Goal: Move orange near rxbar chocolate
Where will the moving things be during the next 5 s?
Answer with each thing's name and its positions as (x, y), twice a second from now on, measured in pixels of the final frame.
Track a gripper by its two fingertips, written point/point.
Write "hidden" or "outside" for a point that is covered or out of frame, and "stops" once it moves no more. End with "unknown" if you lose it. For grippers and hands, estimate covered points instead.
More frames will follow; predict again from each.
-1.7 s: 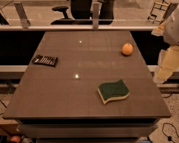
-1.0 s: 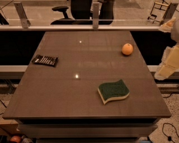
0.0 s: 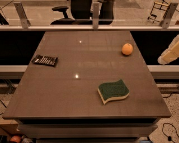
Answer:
robot gripper: (160, 62)/(178, 20) (162, 58)/(178, 18) (165, 54)/(178, 16) (163, 51)/(175, 16) (160, 51)/(170, 18) (157, 52)/(167, 20) (154, 53)/(165, 23) (149, 54)/(159, 28) (145, 55)/(154, 31) (142, 57)/(150, 33) (140, 57)/(146, 34)

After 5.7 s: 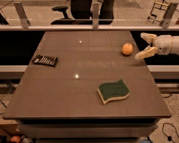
orange: (127, 49) (127, 49) (127, 49) (127, 49) (127, 49) (127, 49) (127, 49) (126, 48) (126, 47) (125, 46) (123, 43)
robot gripper: (136, 57)/(141, 35) (134, 58)/(138, 36) (132, 58)/(135, 36) (129, 58)/(130, 36) (124, 57)/(125, 39) (121, 52)/(122, 42) (120, 51)/(120, 44) (120, 50)/(120, 44) (119, 49)/(120, 43) (118, 47)/(118, 42) (117, 45)/(117, 39)

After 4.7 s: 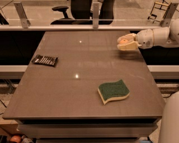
orange: (124, 45) (122, 42) (118, 38) (114, 35) (110, 33) (103, 34) (97, 37) (93, 40) (89, 43) (85, 45) (81, 46)
robot gripper: (118, 47)/(118, 41) (116, 44)/(116, 38) (111, 41)/(111, 35) (107, 38)/(107, 32) (103, 37)/(103, 30) (96, 38)/(96, 32) (90, 41)/(90, 34) (86, 44)/(86, 37) (82, 47)/(83, 40) (78, 50)/(79, 42) (74, 50)/(74, 42)

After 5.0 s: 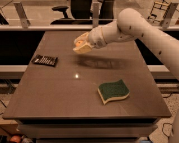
orange: (81, 46) (78, 47) (77, 49) (75, 50) (72, 51) (68, 52) (65, 54) (64, 56) (62, 58) stops
robot gripper: (74, 50)/(74, 42) (71, 51)/(72, 43) (69, 53)/(70, 45) (68, 54)/(69, 47) (65, 55)/(66, 48) (60, 57)/(61, 49) (58, 58)/(59, 50) (57, 60)/(57, 52) (55, 62)/(56, 54) stops

